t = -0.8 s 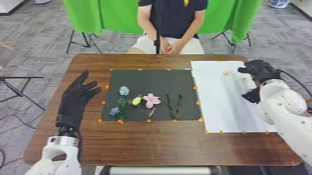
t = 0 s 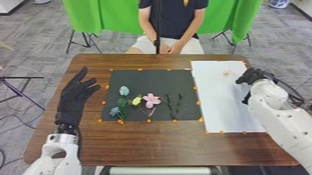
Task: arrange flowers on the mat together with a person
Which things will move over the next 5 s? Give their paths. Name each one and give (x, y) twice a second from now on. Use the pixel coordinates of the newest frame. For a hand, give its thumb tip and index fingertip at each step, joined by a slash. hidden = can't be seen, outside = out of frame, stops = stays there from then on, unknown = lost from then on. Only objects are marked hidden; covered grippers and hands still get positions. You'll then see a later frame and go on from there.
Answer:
white flower bud: hidden hidden hidden (188, 72) (182, 81) (176, 91) (175, 95) stops
left black-gloved robot hand: (100, 87)/(96, 80) (100, 85)/(96, 78) (99, 86)/(95, 79) (98, 87)/(94, 80) (98, 87)/(95, 80) (98, 87)/(95, 79) (99, 86)/(95, 79) (100, 88)/(96, 80) (101, 89)/(97, 82) (101, 92)/(97, 84) (102, 92)/(98, 85)
right black-gloved robot hand: (236, 82)/(242, 77) (241, 84)/(242, 80) (235, 76)/(235, 73) (206, 73)/(205, 70) (182, 83)/(180, 80) (176, 91)/(174, 86) (174, 91)/(171, 83) (177, 78)/(176, 68) (199, 77)/(198, 69) (187, 94)/(189, 85) (188, 94)/(190, 85)
human hand on the left: (170, 48)/(168, 53) (170, 48)/(168, 53) (169, 48)/(167, 54) (168, 48)/(167, 54) (168, 48)/(167, 54) (168, 48)/(167, 54) (168, 48)/(167, 54) (168, 48)/(167, 54) (167, 49)/(166, 54) (173, 50)/(174, 54) (205, 54)/(213, 56)

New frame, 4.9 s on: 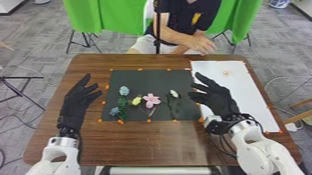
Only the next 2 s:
peach flower head: (226, 73) (202, 90) (187, 101) stops
human hand on the left: (208, 48)/(216, 49) (193, 79)/(200, 82) (193, 77)/(199, 79) (196, 47)/(199, 48) (171, 49)/(171, 53)
human hand on the right: (169, 53)/(168, 57) outside outside (167, 53)/(166, 56) (163, 50)/(162, 54)

